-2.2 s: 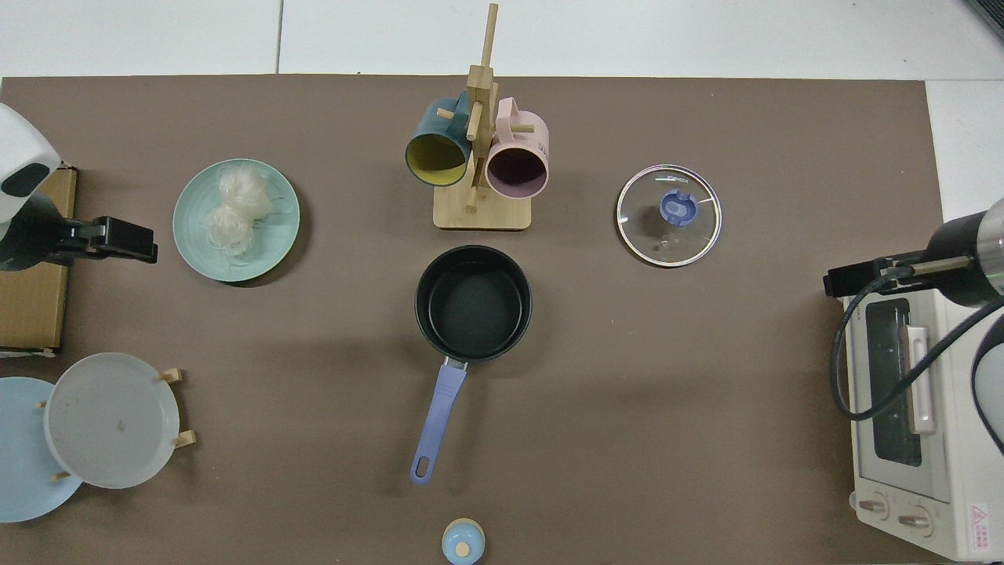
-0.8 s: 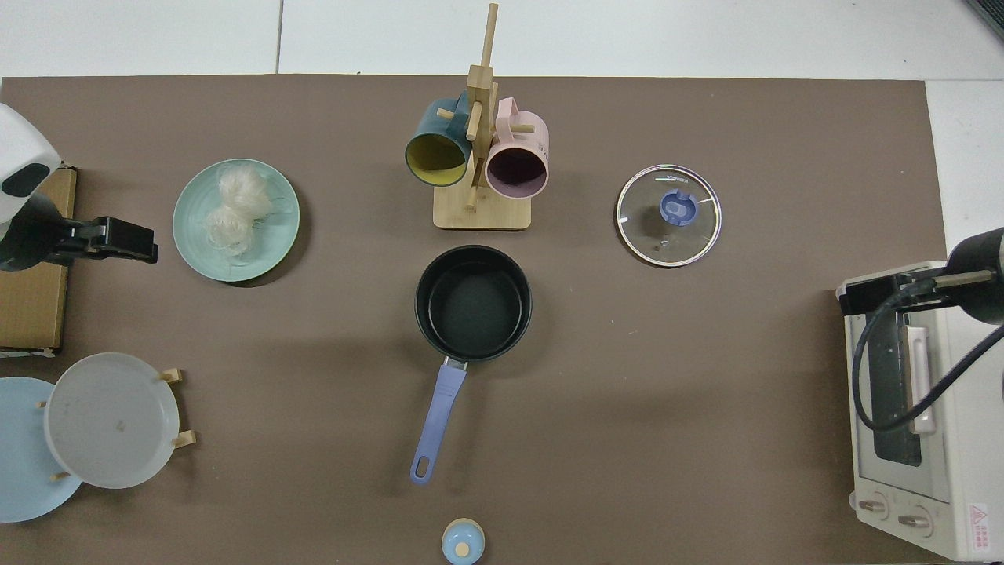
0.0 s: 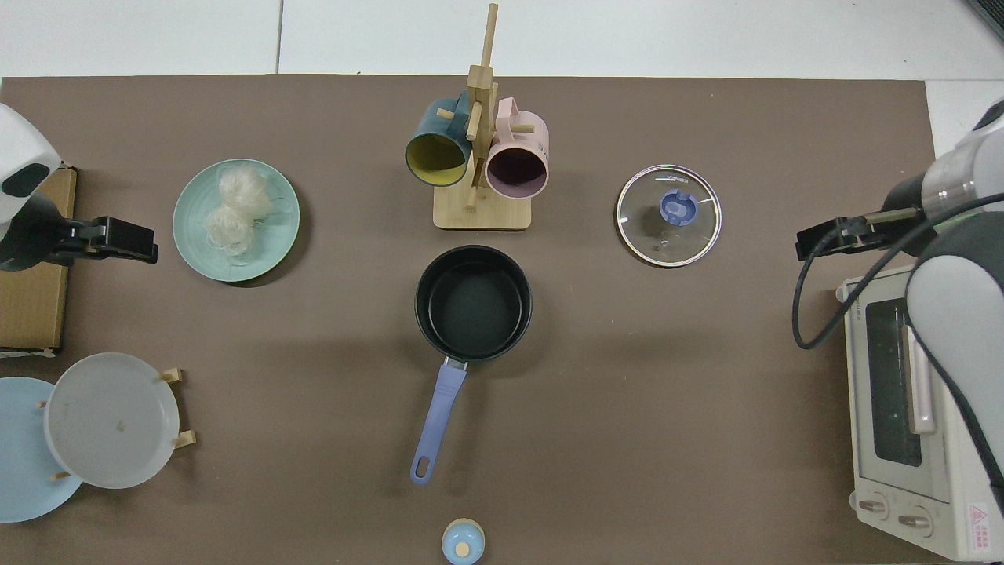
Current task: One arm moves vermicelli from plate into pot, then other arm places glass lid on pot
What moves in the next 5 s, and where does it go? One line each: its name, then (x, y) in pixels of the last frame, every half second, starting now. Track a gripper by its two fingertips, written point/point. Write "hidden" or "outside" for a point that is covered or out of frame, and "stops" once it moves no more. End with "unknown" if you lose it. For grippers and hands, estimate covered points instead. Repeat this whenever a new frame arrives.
white vermicelli bundle: (237, 210) (237, 210) (237, 210) (237, 210) (237, 210) (237, 210) (238, 214) (237, 216) (215, 229) (248, 261) (377, 303)
glass lid with blue knob: (668, 215) (668, 215) (668, 215) (668, 215) (668, 215) (668, 215) (668, 215) (669, 217) (669, 207) (690, 215) (707, 255)
robot's left gripper: (152, 255)/(74, 259) (152, 255)/(73, 259) (152, 255)/(73, 259) (159, 244)/(83, 251) (224, 209)/(163, 212) (257, 197)/(202, 197) (268, 199)/(216, 199) (260, 200)/(231, 202) (226, 197)/(200, 202) (255, 221)/(226, 229) (398, 276)/(369, 285)
robot's right gripper: (882, 247)/(807, 256) (805, 200)/(739, 211) (751, 191)/(692, 200) (727, 185)/(672, 191) (705, 194)/(651, 201) (702, 197)/(649, 205) (699, 204)/(651, 212) (685, 211)/(661, 215) (683, 199)/(658, 206) (707, 199)/(680, 208) (721, 248)/(694, 256)

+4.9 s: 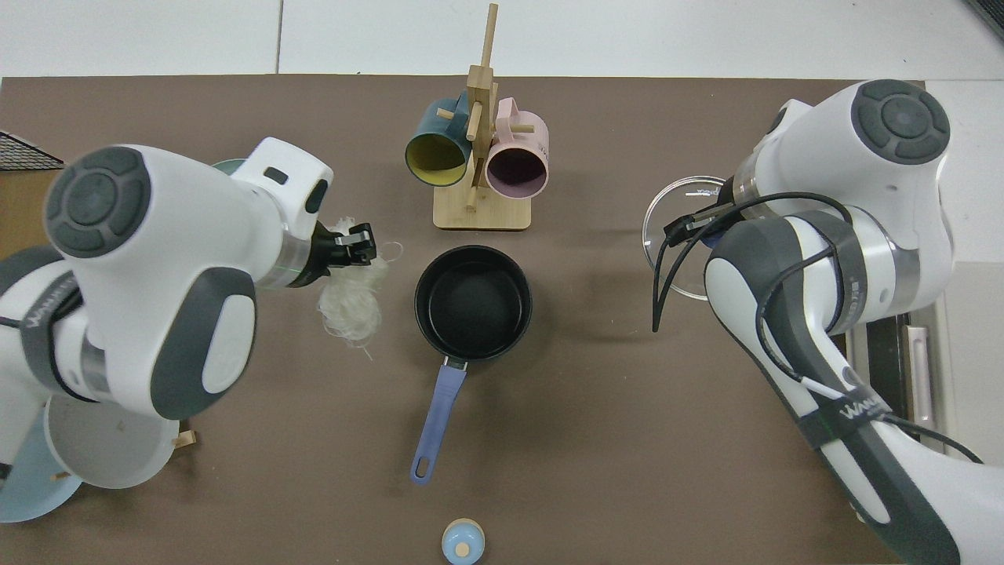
white vermicelli bundle: (351, 292) (435, 327) (466, 329) (468, 321) (466, 309) (464, 303) (464, 303) (464, 303) hidden hidden hidden
glass lid with blue knob: (704, 237) (713, 295) (723, 298) (708, 296) (699, 296) (645, 313) (569, 329) (509, 332) (480, 316) (470, 305) (472, 303)
robot's left gripper: (361, 257)/(333, 266) (445, 292)/(418, 301) (479, 301)/(454, 308) (481, 299)/(458, 305) (478, 261)/(420, 282) (367, 221)/(300, 243) (191, 239)/(116, 254) (128, 268)/(51, 277) (142, 285)/(64, 291) (160, 285)/(81, 288) (153, 284)/(73, 287)
robot's right gripper: (721, 226)/(693, 234) (725, 284)/(697, 292) (738, 288)/(709, 296) (733, 289)/(705, 298) (712, 285)/(685, 295) (665, 299)/(637, 307) (591, 320)/(560, 325) (526, 329)/(496, 331) (495, 309)/(466, 311) (487, 295)/(459, 296) (489, 292)/(461, 293)

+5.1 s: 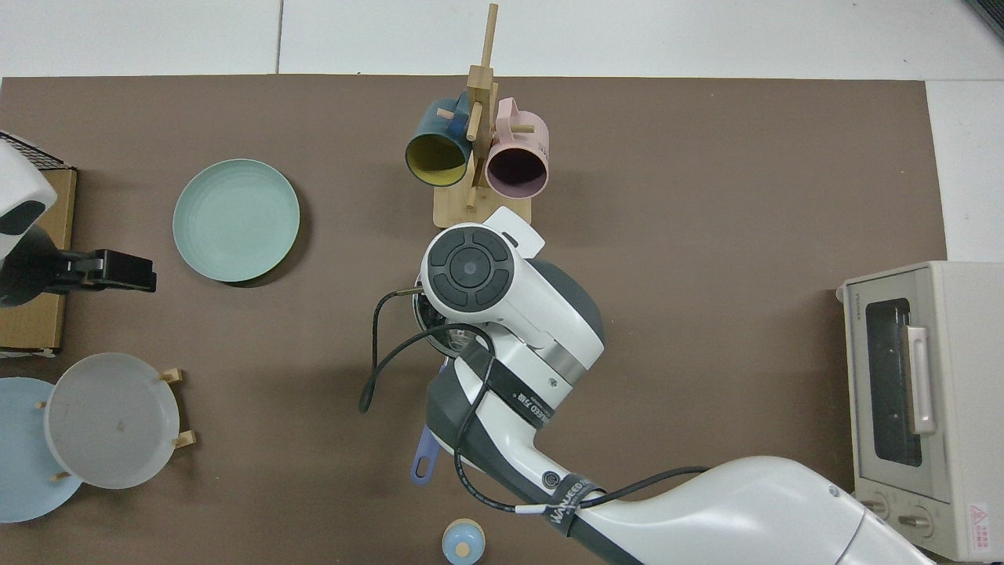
robot's right gripper: (489, 291)/(461, 293) (488, 293)/(461, 295) (488, 295)/(461, 296) (488, 295)/(460, 297) (496, 295)/(435, 297) (493, 300)/(428, 305) (509, 294)/(442, 302) (604, 247)/(532, 254) (759, 216)/(687, 226) (881, 230)/(803, 239) (939, 260)/(857, 265)

